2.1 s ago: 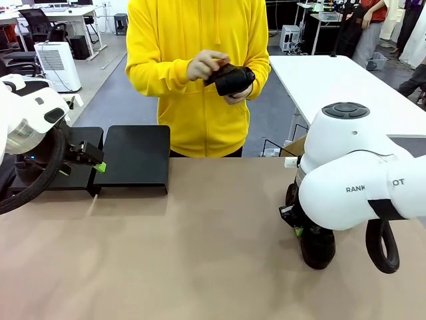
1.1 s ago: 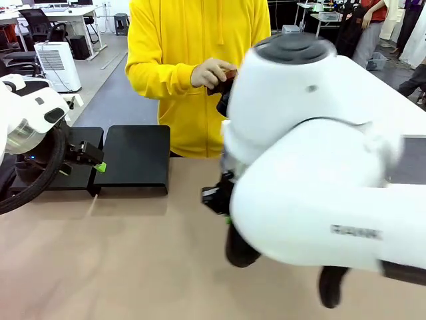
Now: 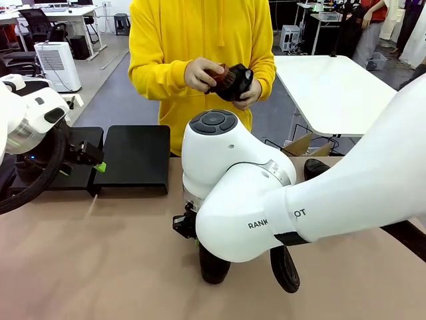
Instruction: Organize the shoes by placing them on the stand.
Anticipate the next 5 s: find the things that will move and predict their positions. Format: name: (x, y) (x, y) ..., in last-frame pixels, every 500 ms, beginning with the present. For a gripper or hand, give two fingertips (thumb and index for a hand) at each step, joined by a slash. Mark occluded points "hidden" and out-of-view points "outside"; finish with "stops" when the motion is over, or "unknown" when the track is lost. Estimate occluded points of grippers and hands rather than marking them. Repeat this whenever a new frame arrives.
black leather shoe: (234, 83) (239, 88) (244, 93) (250, 99) hidden (240, 115) (240, 112) (240, 109) (242, 102) (245, 89) (248, 77)
wooden shoe brush: (219, 79) hidden hidden hidden hidden (233, 101) (231, 106) (228, 112) (227, 109) (227, 94) (228, 79)
hand on the left: (214, 71)/(224, 71) (223, 76)/(233, 76) (231, 81)/(243, 82) (240, 86)/(252, 87) (227, 88)/(237, 92) (234, 92)/(243, 99) (234, 98)/(242, 107) (231, 103)/(237, 116) (229, 100)/(233, 114) (226, 83)/(230, 95) (224, 67)/(228, 76)
hand on the right: (253, 81)/(240, 97) (252, 81)/(245, 97) (251, 81)/(250, 96) (250, 81)/(255, 96) (250, 81)/(257, 96) (246, 86)/(260, 103) (245, 87)/(258, 103) (245, 86)/(254, 100) (247, 84)/(251, 99) (253, 80)/(247, 98) (258, 76)/(244, 98)
robot's left gripper: (103, 169)/(71, 170) (103, 169)/(71, 170) (103, 169)/(71, 170) (103, 169)/(71, 170) (104, 169)/(71, 171) (167, 195)/(133, 202) (183, 241)/(143, 248) (200, 238)/(161, 241) (208, 241)/(171, 244) (205, 243)/(179, 245) (199, 243)/(192, 244)
robot's right gripper: (203, 243)/(200, 243) (207, 236)/(185, 235) (214, 228)/(175, 222) (214, 232)/(176, 228) (214, 231)/(176, 226) (267, 215)/(228, 205) (288, 220)/(249, 206) (284, 218)/(244, 205) stops

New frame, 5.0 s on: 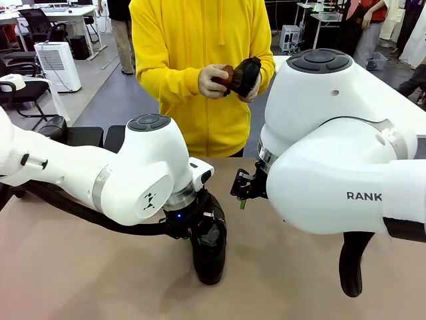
black leather shoe: (209, 238) (162, 207) (115, 177) (90, 156) (71, 138) (68, 141) (68, 139) (74, 151) stops
black leather shoe: (248, 77) (249, 76) (251, 75) (255, 74) (259, 72) (262, 73) (264, 75) (264, 75) (262, 77) (266, 83) (262, 78)
wooden shoe brush: (228, 79) (233, 71) (237, 63) (238, 60) (239, 59) (238, 58) (235, 75) (252, 59) (254, 61) (250, 71) (257, 61)
hand on the left: (224, 67)/(228, 76) (229, 59)/(237, 62) (235, 52)/(246, 48) (237, 50)/(249, 45) (237, 48)/(249, 44) (236, 47)/(249, 41) (238, 65)/(252, 63) (254, 48)/(268, 43) (256, 51)/(268, 48) (251, 61)/(263, 59) (259, 49)/(272, 44)
hand on the right: (258, 76)/(244, 98) (261, 77)/(246, 98) (264, 77)/(248, 97) (252, 76)/(248, 94) (237, 74)/(248, 91) (236, 74)/(248, 87) (272, 83)/(262, 95) (274, 81)/(264, 93) (274, 84)/(263, 98) outside (276, 81)/(264, 95)
robot's left gripper: (199, 243)/(192, 244) (184, 234)/(182, 235) (110, 197)/(109, 197) (64, 145)/(63, 145) (48, 139)/(47, 139) (54, 149)/(52, 149) (52, 148)/(51, 148) (62, 150)/(54, 151) (65, 140)/(39, 142) (67, 131)/(39, 133) (66, 134)/(37, 136)

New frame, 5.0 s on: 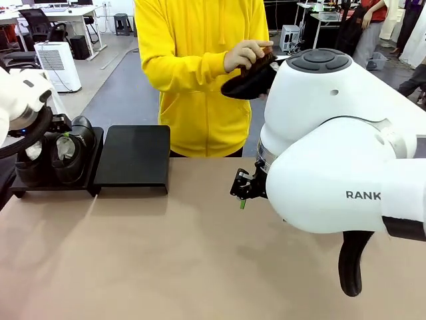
black leather shoe: (262, 78) (270, 72) (275, 66) (280, 61) (285, 55) (279, 64) (270, 72) (257, 79) (255, 81) (250, 74) (250, 80)
wooden shoe brush: (257, 61) (242, 71) (245, 68) (247, 64) (250, 61) (236, 72) (237, 71) (248, 62) (247, 65) (234, 63) (189, 93)
hand on the left: (259, 49)/(272, 44) (246, 60)/(256, 61) (247, 57)/(258, 61) (249, 53)/(259, 61) (250, 50)/(260, 61) (235, 61)/(244, 62) (236, 59)/(246, 56) (249, 49)/(261, 45) (247, 52)/(259, 48) (232, 53)/(244, 49) (189, 83)/(192, 91)
hand on the right: (276, 81)/(264, 95) outside outside outside (290, 66)/(275, 87) (295, 72)/(277, 87) (292, 75)/(274, 89) (285, 75)/(266, 92) (284, 77)/(265, 92) (276, 83)/(248, 91) (258, 74)/(241, 91)
robot's left gripper: (66, 134)/(37, 136) (88, 142)/(61, 145) (116, 171)/(86, 177) (103, 185)/(71, 190) stops
robot's right gripper: (283, 218)/(244, 205) (283, 218)/(244, 205) (283, 218)/(244, 205) (286, 219)/(246, 207) (325, 184)/(287, 188) (324, 182)/(286, 187) (353, 177)/(320, 185) (333, 188)/(306, 196) (337, 188)/(310, 196) (363, 175)/(331, 180) (381, 178)/(346, 180)

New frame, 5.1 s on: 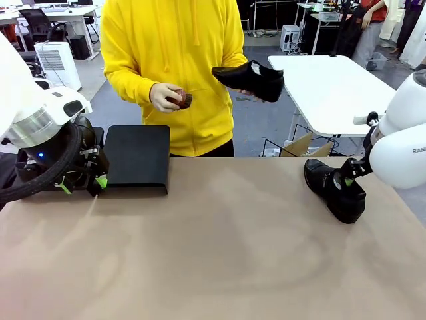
black leather shoe: (250, 81) (245, 83) (282, 114) (331, 152) (370, 184) (372, 188) stops
wooden shoe brush: (180, 99) (184, 104) (192, 108) (200, 113) (207, 117) (207, 118) (196, 115) (184, 110) (181, 109) (187, 109) (190, 109)
hand on the left: (181, 89)/(182, 99) (186, 94)/(188, 105) (194, 99)/(195, 111) (203, 104)/(203, 117) (211, 109)/(209, 122) (211, 110)/(209, 124) (198, 107)/(198, 121) (185, 102)/(187, 118) (182, 102)/(183, 118) (188, 101)/(188, 117) (190, 102)/(190, 119)
hand on the right: (254, 73)/(240, 91) (257, 69)/(234, 91) (287, 97)/(277, 114) (325, 134)/(331, 142) (356, 163)/(375, 164) (359, 161)/(375, 160) (327, 146)/(339, 145) (238, 146)/(241, 150) (241, 151)/(244, 155) (244, 154)/(249, 158) (247, 153)/(251, 158)
robot's right gripper: (382, 180)/(348, 181) (378, 187)/(345, 188) (413, 181)/(371, 178) outside/(382, 190) outside/(386, 186) outside/(385, 186) outside/(385, 186) (421, 175)/(377, 174) (393, 172)/(358, 176) (376, 176)/(346, 180) (369, 177)/(346, 179)

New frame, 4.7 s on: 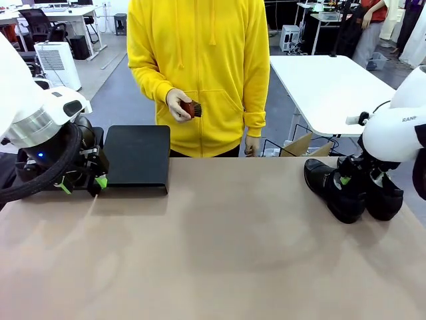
black leather shoe: (335, 191) (335, 191) (335, 191) (335, 191) (338, 191) (345, 182) (341, 181) (328, 186) (274, 204) (246, 227) (232, 241)
robot's right gripper: (373, 178)/(344, 182) (369, 177)/(346, 179) (363, 184)/(341, 186) (358, 188)/(340, 189) (353, 190)/(349, 191) (363, 182)/(362, 182) (353, 178)/(351, 178) (357, 183)/(355, 183) (297, 200)/(295, 200) (264, 226)/(262, 226) (249, 241)/(245, 240)

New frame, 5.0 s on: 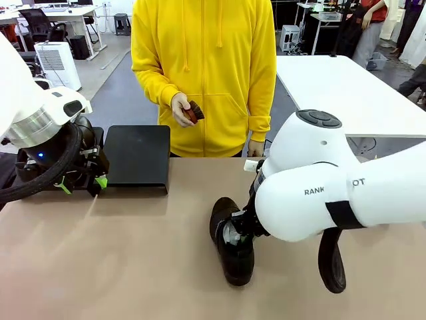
robot's left gripper: (104, 184)/(72, 189) (104, 184)/(72, 189) (104, 184)/(72, 189) (104, 184)/(72, 189) (109, 188)/(77, 192) (180, 215)/(148, 227) (182, 210)/(150, 223) (252, 221)/(217, 231) (266, 229)/(233, 234) (282, 237)/(250, 241) (274, 237)/(244, 242)
robot's right gripper: (249, 241)/(245, 240) (256, 236)/(236, 232) (271, 233)/(236, 226) (270, 235)/(235, 227) (280, 227)/(246, 218) (355, 212)/(320, 189) stops

